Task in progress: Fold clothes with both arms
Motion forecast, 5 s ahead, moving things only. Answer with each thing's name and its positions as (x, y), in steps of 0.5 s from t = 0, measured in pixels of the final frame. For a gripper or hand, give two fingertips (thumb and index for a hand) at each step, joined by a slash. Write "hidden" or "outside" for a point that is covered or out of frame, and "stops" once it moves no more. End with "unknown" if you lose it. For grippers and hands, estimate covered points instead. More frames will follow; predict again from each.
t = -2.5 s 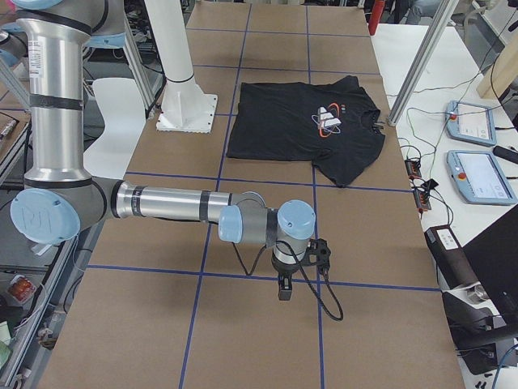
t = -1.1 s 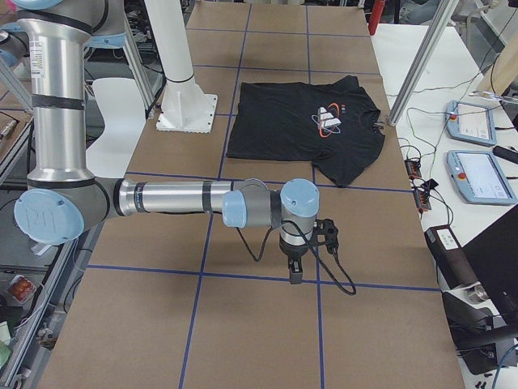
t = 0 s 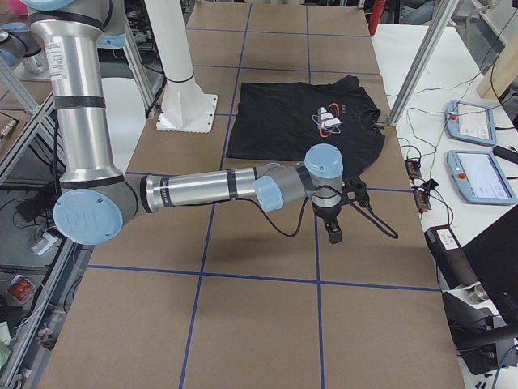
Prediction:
robot's right gripper: (324, 214)/(333, 239) (330, 174)/(338, 194) (340, 169)/(345, 188) (343, 174)/(347, 191) (342, 176)/(344, 190) (341, 181)/(342, 188) (346, 178)/(346, 178) (355, 151)/(355, 151) (346, 124)/(346, 124) (344, 119)/(344, 119) (345, 117)/(344, 121)

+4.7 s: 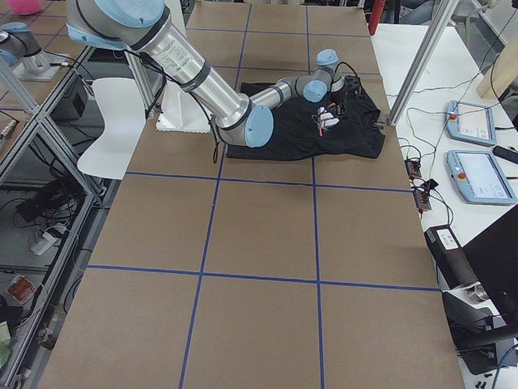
green-handled reacher stick: hidden hidden hidden hidden hidden hidden hidden hidden hidden (45, 209) (32, 223)
robot's left gripper: outside/(318, 2) outside/(318, 2) (335, 8)/(328, 14) (356, 26)/(353, 33) (361, 47)/(360, 55) (354, 63)/(355, 71) (353, 71)/(354, 79) (352, 75)/(353, 82) stops
robot's right gripper: (344, 118)/(344, 118) (346, 114)/(345, 121) (352, 110)/(353, 124) (354, 134)/(358, 150) (347, 159)/(354, 178) (346, 165)/(352, 184) stops

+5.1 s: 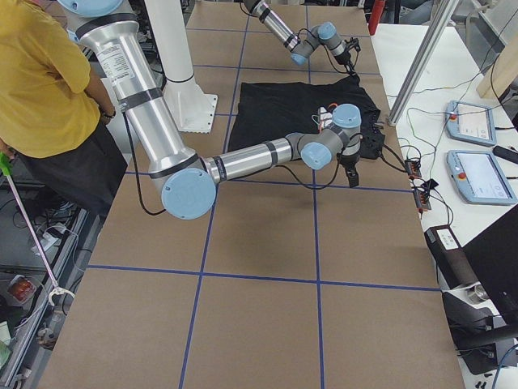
green-handled reacher stick: (30, 225) (45, 212) (59, 198) (73, 205) (84, 225) (89, 213) (94, 201) (95, 200) (96, 201) (99, 196) (102, 191)
hand on the left: (12, 154)/(5, 161) (24, 151)/(15, 160) (35, 148)/(26, 158) (59, 161)/(50, 170) (89, 181)/(82, 188) (92, 170)/(85, 177) (95, 158)/(88, 166) (95, 156)/(89, 163) (96, 156)/(89, 164) (98, 155)/(92, 163) (101, 154)/(94, 163)
hand on the right: outside outside (85, 146)/(91, 153) (87, 163)/(90, 171) (91, 188)/(89, 197) (94, 174)/(92, 184) (97, 159)/(95, 170) (95, 156)/(95, 168) (92, 156)/(95, 169) (95, 154)/(98, 169) (98, 152)/(101, 169)
robot's left gripper: (355, 78)/(355, 78) (357, 79)/(357, 79) (345, 97)/(345, 97) (343, 102)/(344, 102) (357, 78)/(358, 86) (360, 70)/(360, 79) (354, 76)/(353, 84) (344, 86)/(343, 90) (341, 88)/(340, 92) (341, 90)/(340, 91) (340, 87)/(340, 87)

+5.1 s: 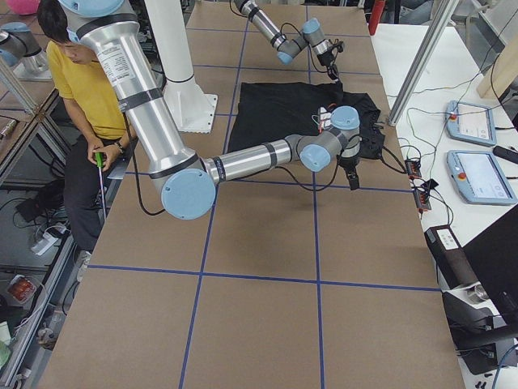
green-handled reacher stick: (102, 190) (103, 185) (105, 179) (104, 178) (103, 181) (101, 183) (100, 184) (99, 187) (99, 190) (98, 193) (98, 194)
hand on the left: (101, 154)/(95, 163) (98, 149)/(92, 157) (95, 145)/(90, 151) (96, 143)/(91, 149) (100, 144)/(94, 152) (101, 145)/(95, 153) (100, 145)/(95, 153) (100, 146)/(95, 154) (100, 148)/(95, 156) stops
robot's left gripper: (339, 86)/(339, 86) (331, 87)/(331, 87) (323, 94)/(323, 94) (323, 91)/(321, 93) (318, 80)/(314, 83) (304, 68)/(301, 70) (281, 76)/(280, 77) (250, 78)/(250, 80) (243, 81)/(244, 85) stops
robot's right gripper: (346, 170)/(353, 188) (347, 170)/(353, 188) (346, 170)/(353, 188) (346, 168)/(352, 187) (343, 156)/(348, 175) (316, 139)/(317, 158) (274, 134)/(271, 152) (257, 131)/(254, 148) stops

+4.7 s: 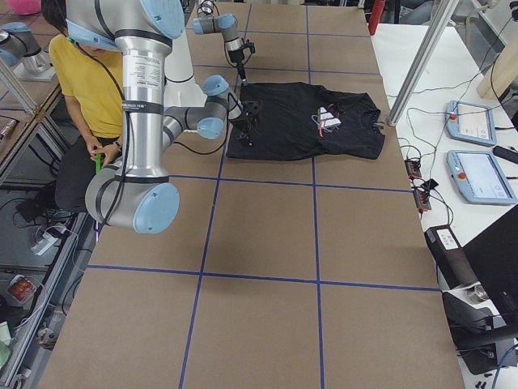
green-handled reacher stick: (98, 194) (98, 194) (98, 194) (98, 194) (99, 193) (77, 183) (52, 172) (55, 122) (70, 58) (72, 51) (74, 46)
hand on the left: (100, 151)/(96, 159) (100, 150)/(95, 159) (99, 150)/(95, 158) (99, 149)/(95, 158) (98, 148)/(94, 157) (95, 146)/(96, 157) (92, 144)/(98, 157) (97, 146)/(101, 156) (104, 150)/(104, 156) stops
hand on the right: (96, 152)/(100, 168) (96, 151)/(100, 167) (96, 151)/(100, 167) (95, 150)/(100, 166) (95, 149)/(100, 165) (93, 145)/(96, 157) (91, 139)/(91, 149) (88, 123)/(85, 132) (84, 102)/(78, 112) (82, 96)/(77, 104) (81, 93)/(75, 100)
robot's right gripper: (256, 128)/(253, 146) (256, 128)/(253, 146) (256, 128)/(253, 146) (256, 128)/(253, 146) (254, 129)/(251, 147) (249, 136)/(247, 153) (244, 144)/(242, 158) (235, 147)/(234, 158) (231, 150)/(230, 158) stops

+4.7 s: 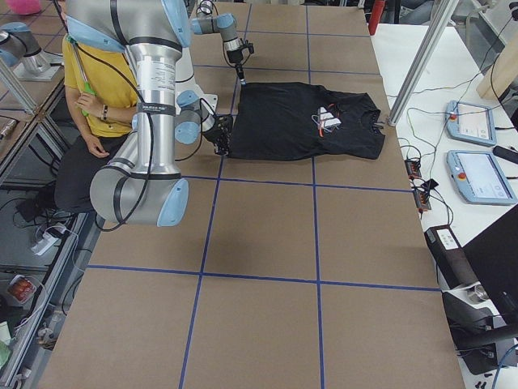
black printed t-shirt: (303, 122) (299, 120) (295, 118) (285, 116) (264, 112) (272, 115) (280, 118) (285, 119) (289, 119) (293, 119) (295, 120)
green-handled reacher stick: (73, 49) (74, 45) (75, 42) (76, 39) (75, 41) (65, 47) (56, 52) (52, 59) (51, 67) stops
hand on the left: (104, 150)/(104, 156) (103, 149)/(103, 156) (102, 149)/(102, 156) (101, 148)/(100, 156) (98, 149)/(98, 157) (104, 154)/(103, 162) (110, 159)/(108, 167) (113, 162)/(111, 170) (116, 165)/(113, 171) (115, 165)/(111, 170) (101, 155)/(97, 161)
hand on the right: (82, 94)/(76, 101) (81, 93)/(75, 100) (79, 91)/(74, 98) (79, 90)/(73, 97) (80, 94)/(73, 100) (81, 107)/(76, 114) (83, 120)/(78, 128) (84, 127)/(79, 135) (84, 132)/(79, 138) (84, 136)/(79, 141) (84, 137)/(78, 141)
robot's left gripper: (244, 87)/(244, 87) (244, 87)/(244, 87) (241, 82)/(241, 82) (230, 66)/(230, 66) (210, 51)/(210, 51) (236, 57)/(236, 57) (268, 60)/(268, 60) (289, 51)/(289, 51) (303, 59)/(303, 59) (314, 69)/(314, 69) (320, 78)/(320, 78)
robot's right gripper: (230, 153)/(230, 156) (230, 153)/(230, 153) (230, 141)/(230, 142) (213, 115)/(213, 115) (193, 103)/(193, 103) (211, 100)/(211, 100) (237, 101)/(237, 101) (264, 103)/(264, 103) (291, 108)/(291, 108) (315, 118)/(315, 118) (327, 134)/(327, 134)

